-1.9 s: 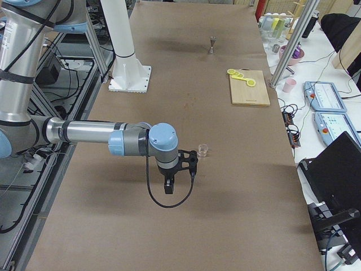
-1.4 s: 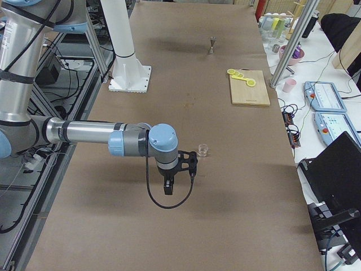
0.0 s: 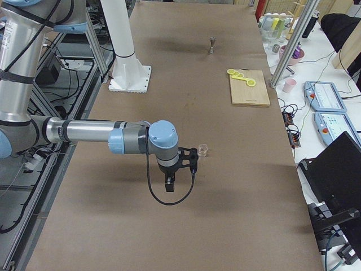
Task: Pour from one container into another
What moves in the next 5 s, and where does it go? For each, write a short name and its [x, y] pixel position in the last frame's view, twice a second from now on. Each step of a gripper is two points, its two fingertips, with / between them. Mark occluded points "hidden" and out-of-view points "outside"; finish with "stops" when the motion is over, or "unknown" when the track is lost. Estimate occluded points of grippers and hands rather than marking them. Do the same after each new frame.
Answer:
robot's left gripper: outside outside outside outside outside outside outside/[218, 2] [218, 11]/[220, 16] [213, 22]/[216, 26] [209, 27]/[212, 32] [210, 29]/[213, 35]

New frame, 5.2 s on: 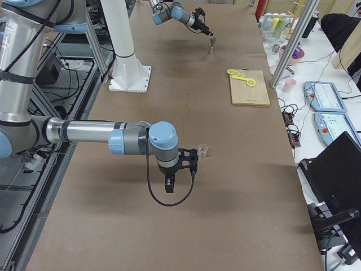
robot's left gripper: [210, 31]/[214, 37] [209, 36]/[213, 41] [210, 38]/[214, 43] [211, 40]/[215, 46] [212, 42]/[216, 48] stops

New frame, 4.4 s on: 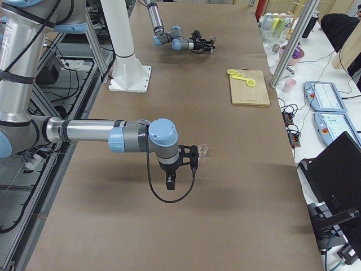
metal jigger: [212, 45] [212, 45] [212, 45] [212, 44] [211, 42] [211, 41] [210, 42] [208, 43] [206, 47] [204, 50] [204, 55]
robot's left gripper: [213, 44]/[216, 48] [213, 44]/[216, 48] [215, 45]/[216, 47] [215, 46]/[216, 47] [215, 45]/[216, 46] [215, 43]/[215, 44] [212, 44]/[212, 45] [211, 46]/[211, 47] [210, 49]/[210, 51] [206, 54]/[205, 56] [207, 62]/[205, 63]
robot's right gripper: [174, 166]/[173, 186] [174, 165]/[173, 185] [174, 165]/[173, 185] [174, 165]/[173, 185] [174, 165]/[173, 185] [174, 164]/[174, 184] [174, 158]/[178, 177] [176, 150]/[183, 168] [176, 153]/[188, 167] [182, 157]/[196, 168] [188, 151]/[200, 161]

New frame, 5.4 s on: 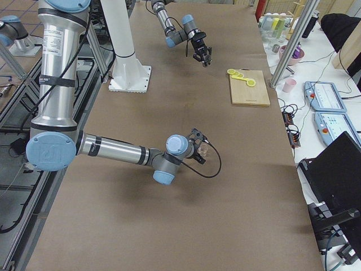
metal jigger: [206, 60] [207, 64] [207, 68] [206, 70] [205, 70] [204, 71] [202, 72] [201, 73] hidden hidden hidden
small clear glass cup: [202, 150] [202, 150] [202, 150] [203, 150] [203, 149] [205, 144] [207, 135] [209, 125] [208, 105] [204, 93] [198, 89]
robot's left gripper: [210, 65]/[207, 67] [210, 71]/[207, 71] [210, 76]/[207, 76] [210, 76]/[206, 76] [209, 75]/[206, 76] [207, 76]/[204, 76] [206, 77]/[203, 77] [204, 79]/[201, 79] [200, 85]/[197, 85] [199, 88]/[196, 89] [199, 89]/[196, 90]
robot's right gripper: [189, 150]/[201, 160] [190, 147]/[202, 157] [195, 149]/[206, 158] [197, 150]/[207, 158] [198, 149]/[207, 156] [199, 149]/[206, 154] [201, 143]/[207, 147] [205, 124]/[212, 128] [207, 102]/[214, 105] [197, 90]/[205, 92] [189, 88]/[196, 90]

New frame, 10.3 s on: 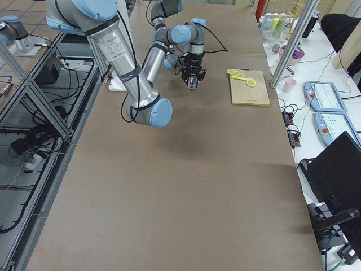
small clear glass cup: [193, 82] [194, 82] [195, 81] [195, 81] [196, 81] [196, 80] [197, 80] [198, 80] [199, 80] [200, 88] [201, 94]
robot's left gripper: [196, 90]/[193, 90] [196, 90]/[193, 90] [196, 90]/[192, 90] [195, 90]/[192, 90] [195, 90]/[192, 90] [195, 90]/[192, 90] [195, 90]/[192, 90] [195, 88]/[191, 89] [194, 86]/[191, 86] [196, 79]/[193, 80] [195, 71]/[192, 71]
robot's right gripper: [188, 87]/[196, 88] [189, 87]/[197, 88] [190, 87]/[198, 88] [191, 87]/[199, 87] [191, 87]/[199, 87] [192, 86]/[200, 86] [192, 85]/[200, 85] [193, 85]/[201, 85] [194, 86]/[203, 86] [196, 90]/[205, 91] [197, 102]/[205, 104]

